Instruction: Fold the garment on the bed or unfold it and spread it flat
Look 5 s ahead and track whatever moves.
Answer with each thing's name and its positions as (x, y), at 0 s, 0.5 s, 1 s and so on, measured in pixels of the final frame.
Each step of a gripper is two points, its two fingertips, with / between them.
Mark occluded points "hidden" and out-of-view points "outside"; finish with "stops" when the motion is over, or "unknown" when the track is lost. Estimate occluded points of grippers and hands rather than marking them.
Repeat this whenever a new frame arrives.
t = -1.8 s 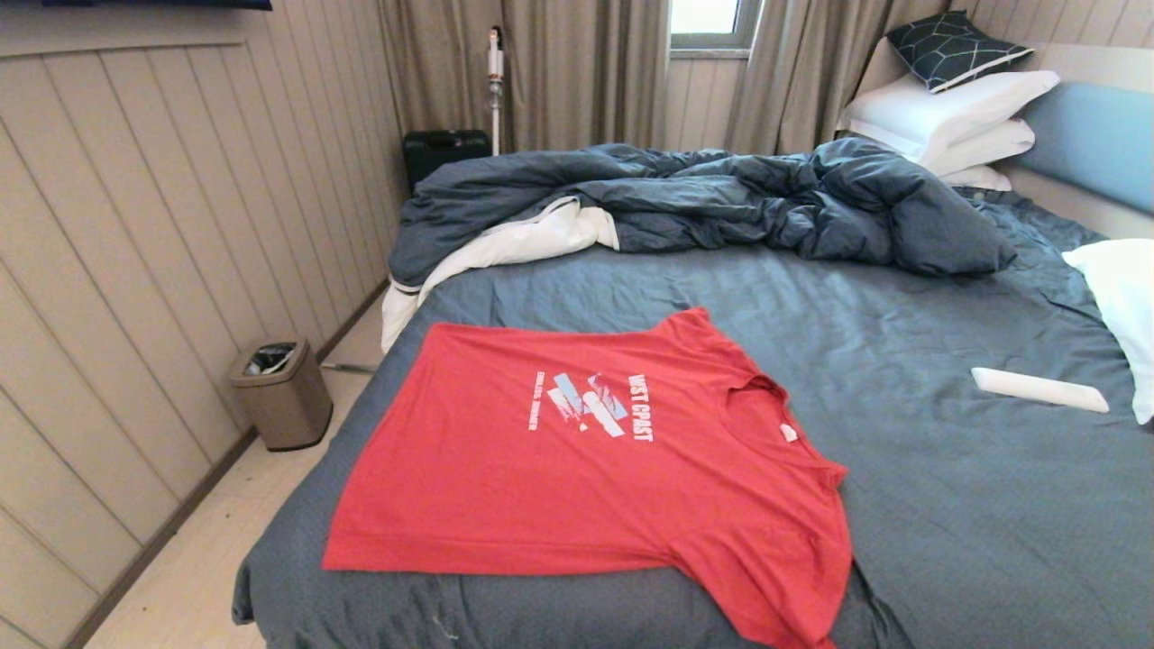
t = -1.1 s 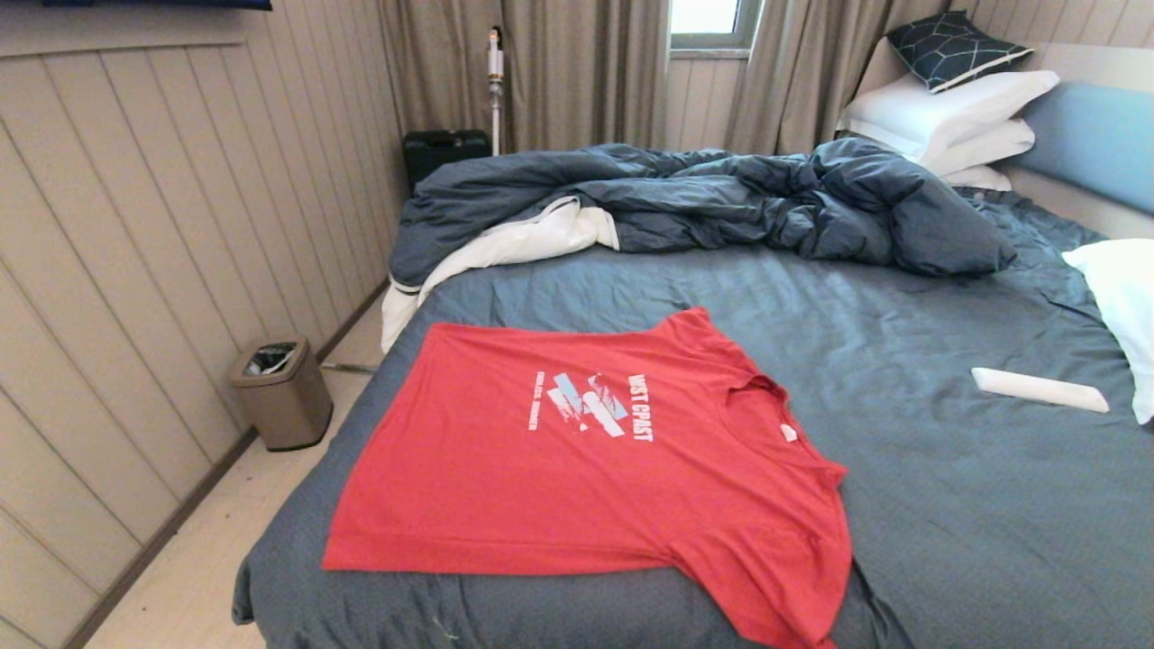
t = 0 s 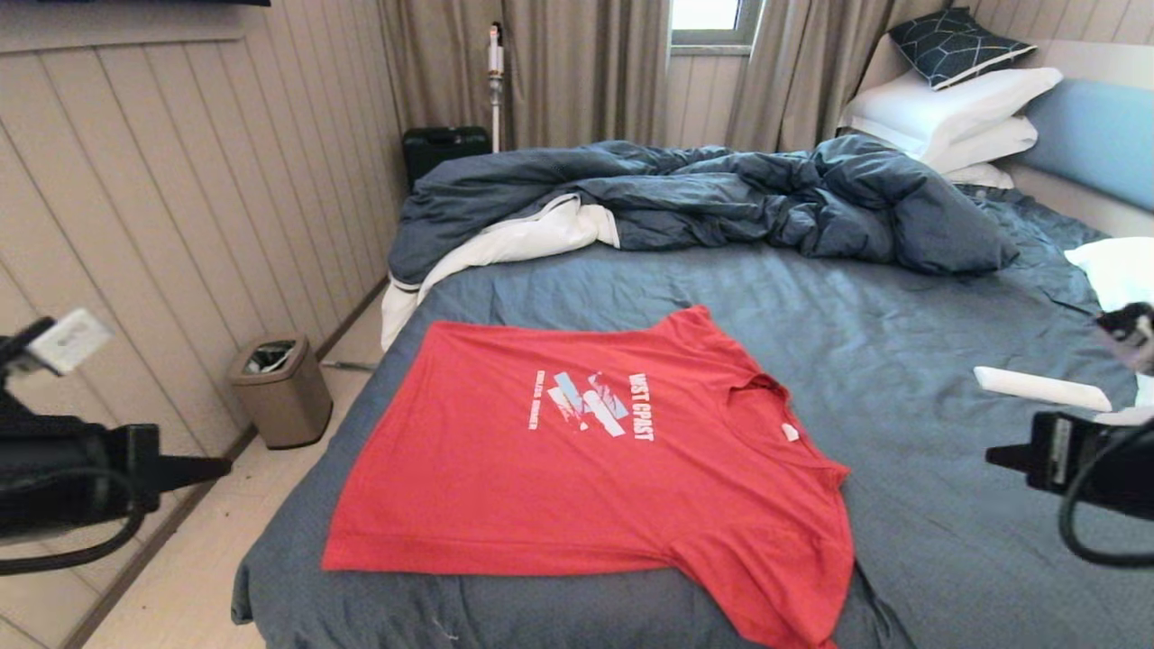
robot's left gripper: (221, 469)/(223, 469) (329, 489)/(331, 488) (337, 492)/(339, 492) (344, 493)/(345, 492) (347, 497)/(348, 496) (344, 498)/(346, 497) (320, 513)/(330, 508) (310, 534)/(358, 511) (313, 544)/(375, 516) (331, 557)/(399, 531) (350, 547)/(383, 534)
robot's right gripper: (989, 453)/(993, 454) (918, 555)/(934, 560) (835, 541)/(894, 557) (790, 535)/(862, 555) (789, 540)/(832, 551) (816, 550)/(819, 551) (826, 542)/(829, 542) (822, 535)/(825, 536) stops

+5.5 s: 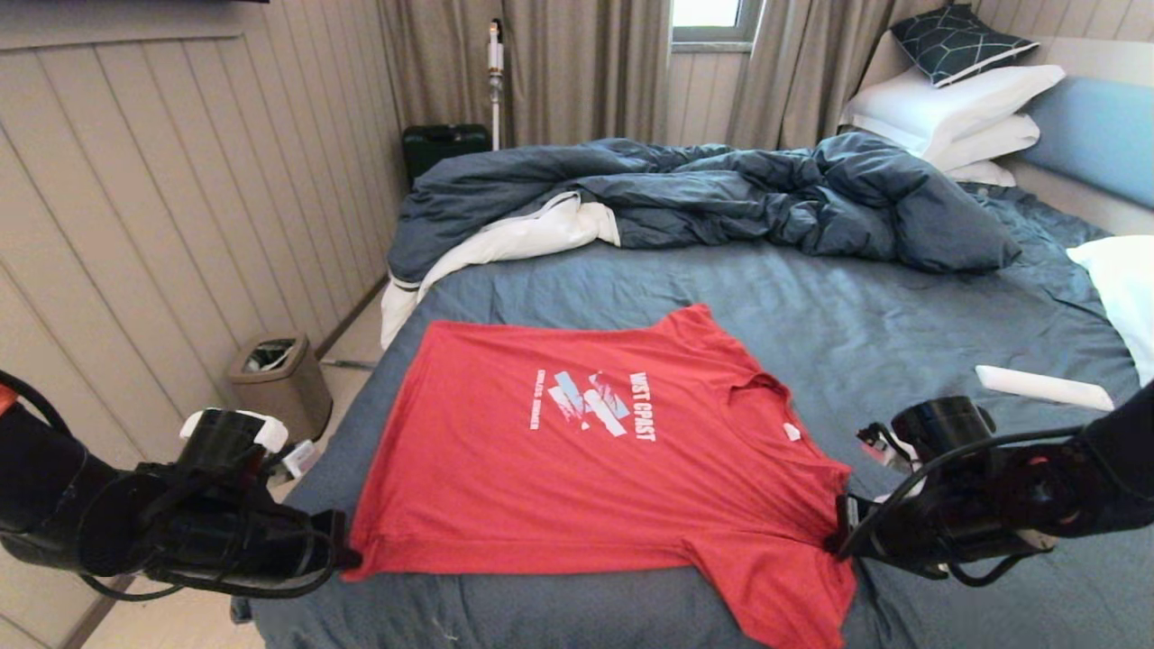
red T-shirt: (600, 462) (610, 488) (614, 524) (619, 524) (629, 478) (620, 467) stops
robot's left gripper: (356, 564)/(357, 564) (329, 613)/(330, 613) outside (285, 624)/(287, 624) (330, 518)/(332, 518) (367, 483)/(369, 482) (371, 493)/(389, 488) (345, 478)/(397, 464) (305, 495)/(369, 480) (295, 569)/(297, 568) (285, 591)/(288, 590)
robot's right gripper: (833, 548)/(836, 549) (882, 590)/(885, 591) (918, 621)/(921, 622) (925, 578)/(928, 580) (887, 486)/(890, 487) (838, 458)/(840, 458) (817, 461)/(827, 464) (809, 444)/(858, 459) (840, 453)/(901, 472) (892, 548)/(895, 548) (860, 541)/(895, 549)

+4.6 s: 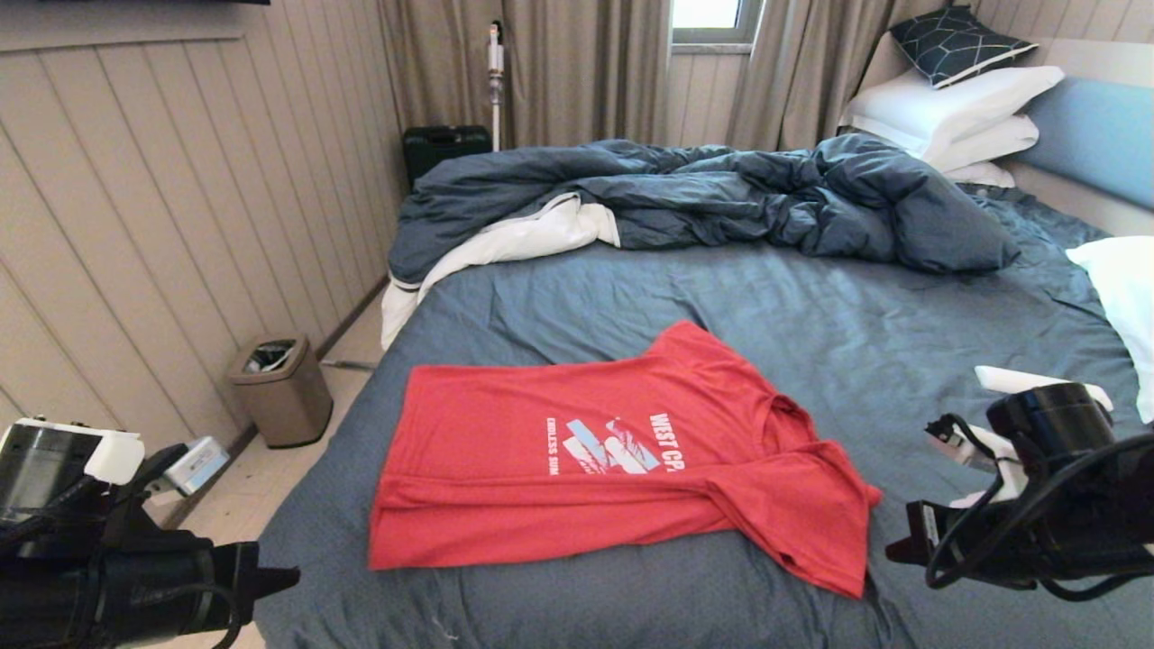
robot's left gripper: (291, 579)/(292, 578) (286, 590)/(288, 590) (289, 586)/(291, 585) (291, 584)/(293, 583) (292, 579)/(294, 579) (293, 561)/(295, 561) (298, 540)/(300, 540) (301, 541)/(302, 541) (299, 544)/(301, 543) (307, 484)/(309, 483) (343, 431)/(345, 431)
robot's right gripper: (891, 554)/(894, 555) (853, 543)/(896, 553) (824, 542)/(880, 554) (848, 545)/(850, 546) (833, 470)/(836, 471) (791, 409)/(793, 409) (772, 382)/(774, 383) (755, 380)/(757, 381) (749, 379)/(776, 389) (784, 361)/(839, 381) (893, 421)/(897, 421)

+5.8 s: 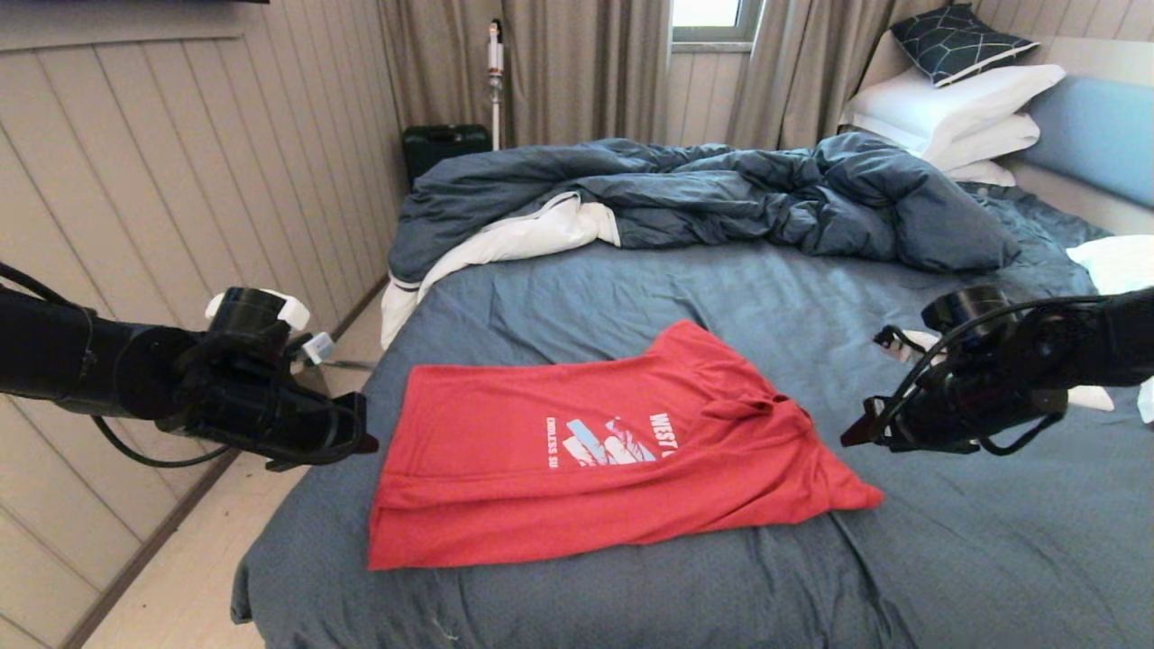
robot's left gripper: (368, 450)/(370, 449) (371, 452)/(373, 451) (371, 455)/(372, 455) (375, 461)/(377, 460) (376, 483)/(394, 477) (360, 491)/(410, 475) (352, 489)/(414, 470) (351, 479)/(417, 459) (353, 484)/(419, 476) (351, 487)/(414, 485) (371, 486)/(403, 484)
robot's right gripper: (843, 442)/(890, 446) (789, 446)/(848, 450) (808, 459)/(811, 459) (808, 456)/(811, 456) (809, 461)/(812, 461) (807, 458)/(810, 459) (806, 456)/(809, 457) (799, 459)/(802, 459) stops

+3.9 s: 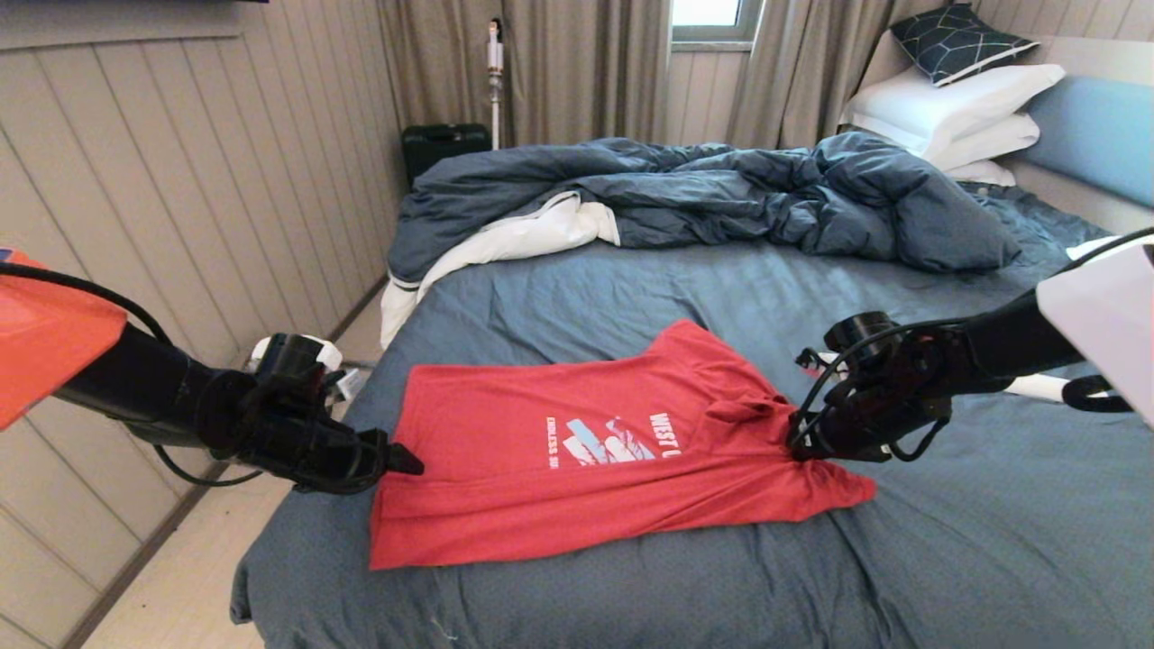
robot's left gripper: (351, 484)/(419, 471) (351, 486)/(414, 484) (364, 487)/(405, 486) (397, 475)/(398, 475) (402, 471)/(403, 471) (384, 467)/(389, 466) (366, 468)/(406, 463) (357, 483)/(410, 480) (359, 480)/(415, 485) (352, 488)/(410, 499) (369, 499)/(402, 504)

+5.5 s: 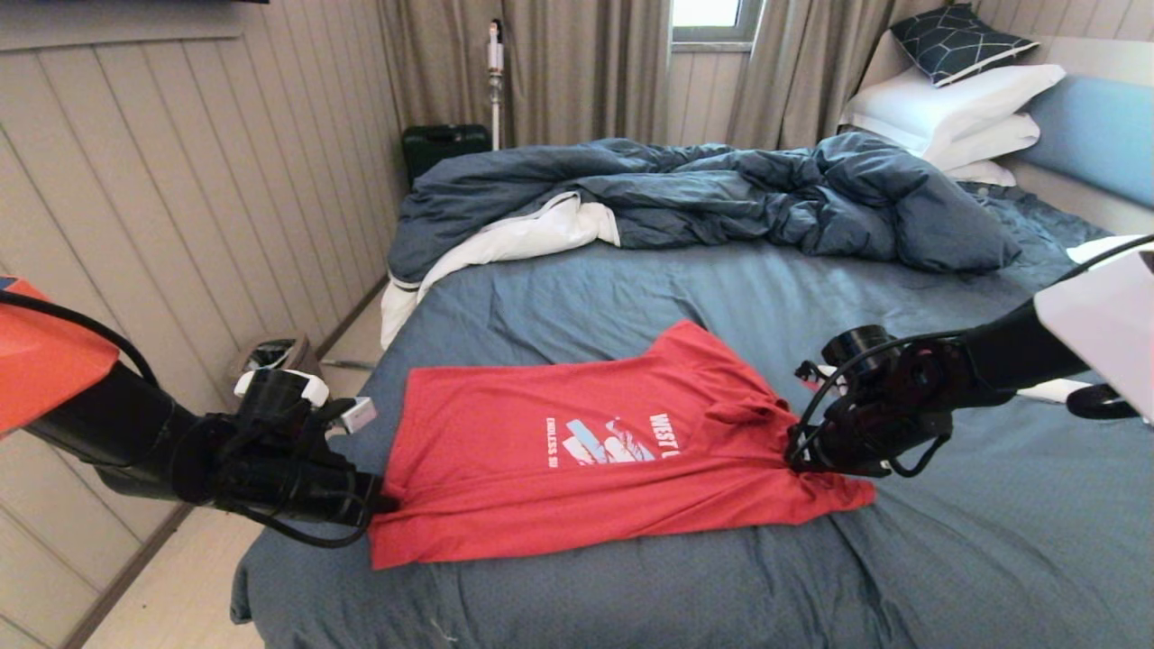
red T-shirt: (604, 452) (608, 456) (611, 460) (615, 464) (619, 474) (623, 483) (627, 491) (627, 494) stops
robot's left gripper: (389, 509)/(391, 509) (388, 517)/(390, 518) (386, 523)/(388, 524) (378, 521)/(379, 522) (366, 537)/(368, 538) (359, 537)/(360, 538) (346, 543)/(348, 544) (354, 539)/(355, 540) (335, 535)/(361, 555) (321, 479)/(365, 501) (349, 416)/(369, 415)
robot's right gripper: (800, 492)/(804, 493) (813, 498)/(817, 498) (829, 506)/(832, 506) (840, 500)/(843, 500) (854, 514)/(857, 514) (866, 514)/(870, 514) (877, 523)/(881, 523) (860, 520)/(863, 520) (847, 523)/(881, 521) (851, 479)/(914, 478) (840, 412)/(854, 414)

